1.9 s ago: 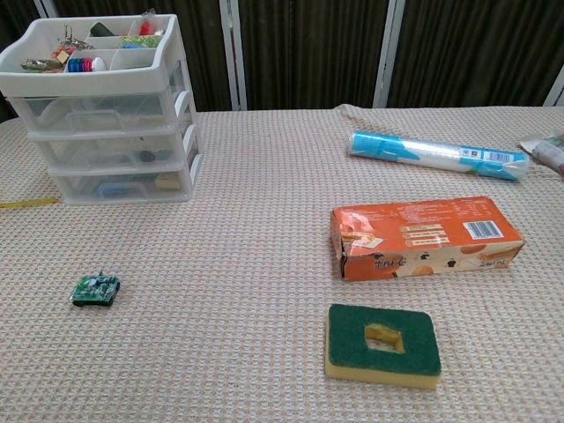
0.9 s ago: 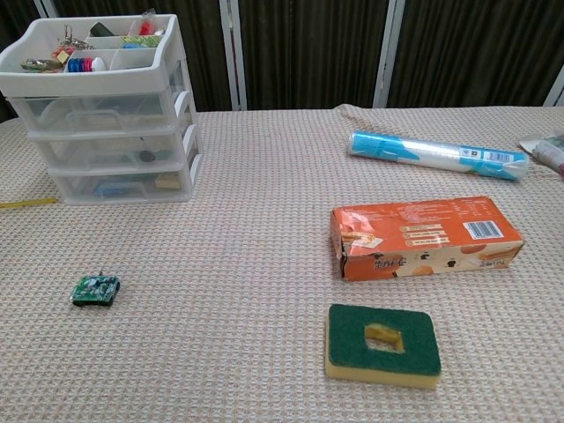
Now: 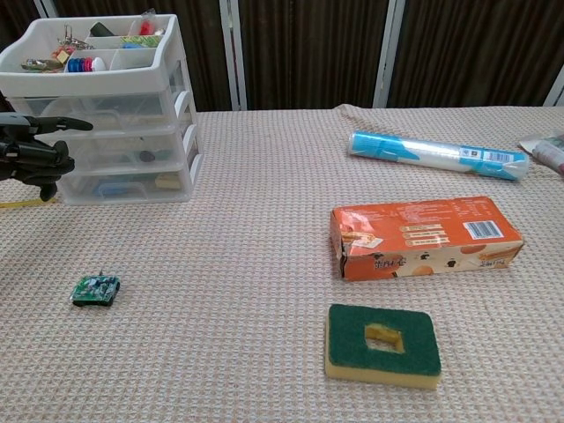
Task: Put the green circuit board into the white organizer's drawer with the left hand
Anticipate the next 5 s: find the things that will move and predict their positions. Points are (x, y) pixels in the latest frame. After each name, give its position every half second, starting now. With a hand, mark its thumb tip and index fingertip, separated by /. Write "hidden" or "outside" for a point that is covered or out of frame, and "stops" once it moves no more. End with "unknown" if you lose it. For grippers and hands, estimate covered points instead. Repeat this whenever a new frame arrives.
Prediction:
clear plastic drawer: (100, 102) (100, 102) (102, 100) (103, 104) (99, 109) (97, 112) (96, 113) (96, 113) (95, 115) (91, 123) (85, 133)
left hand: (61, 144)/(92, 127) (79, 137)/(109, 125) (93, 141)/(122, 130) (97, 141)/(128, 132) (82, 143)/(120, 136) (56, 142)/(103, 136) (17, 124)/(71, 115) (3, 105)/(55, 98) (9, 111)/(53, 117) (6, 116)/(44, 141) (0, 125)/(38, 145)

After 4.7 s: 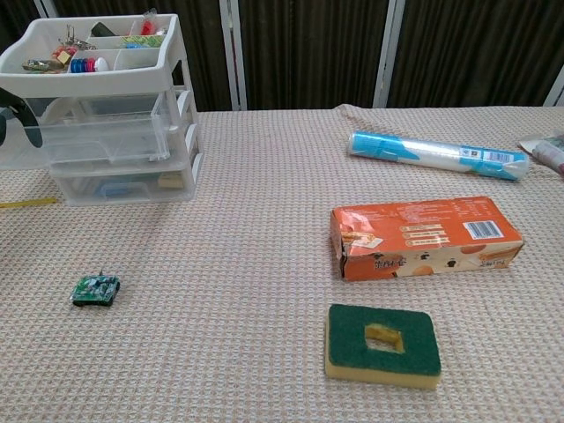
green circuit board: (95, 290) (95, 290) (95, 290) (95, 290) (95, 290) (95, 290) (95, 290) (96, 290) (103, 285) (123, 253) (125, 143)
clear plastic drawer: (89, 126) (83, 137) stops
left hand: (0, 120)/(39, 145) (0, 128)/(37, 145) (1, 129)/(26, 46) (0, 154)/(38, 72) (34, 280)/(91, 228) (59, 301)/(107, 248) (74, 314)/(116, 261) (79, 309)/(112, 269) (91, 297)/(114, 272) (110, 267)/(135, 240) (112, 158)/(136, 128)

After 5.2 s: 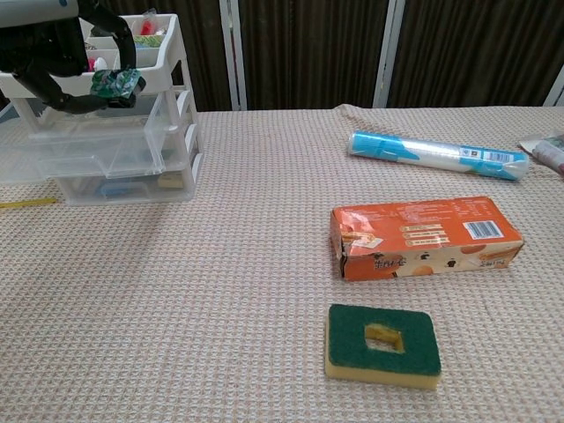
green circuit board: (117, 86) (77, 99) (65, 134) (67, 156) (68, 154) (68, 154) (68, 154) (68, 152) (71, 141) (78, 125) (89, 113)
clear plastic drawer: (83, 137) (83, 137) (83, 140) (84, 145) (84, 145) (84, 145) (84, 145) (84, 143) (85, 133) (89, 119) (97, 108)
left hand: (106, 102)/(129, 71) (67, 112)/(86, 86) (52, 139)/(70, 114) (51, 142)/(66, 114) (45, 128)/(77, 100) (0, 145)/(78, 134) (0, 179)/(49, 177) (0, 167)/(70, 179) (0, 141)/(67, 156) (1, 114)/(62, 133) (4, 99)/(69, 121)

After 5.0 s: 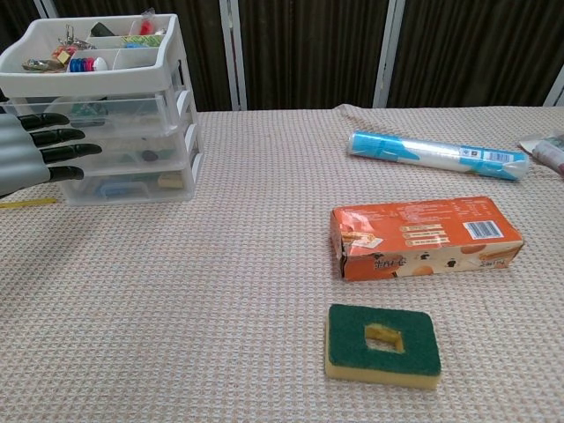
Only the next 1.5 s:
left hand: (4, 99)/(69, 121) (9, 105)/(58, 113) (4, 115)/(44, 108) outside

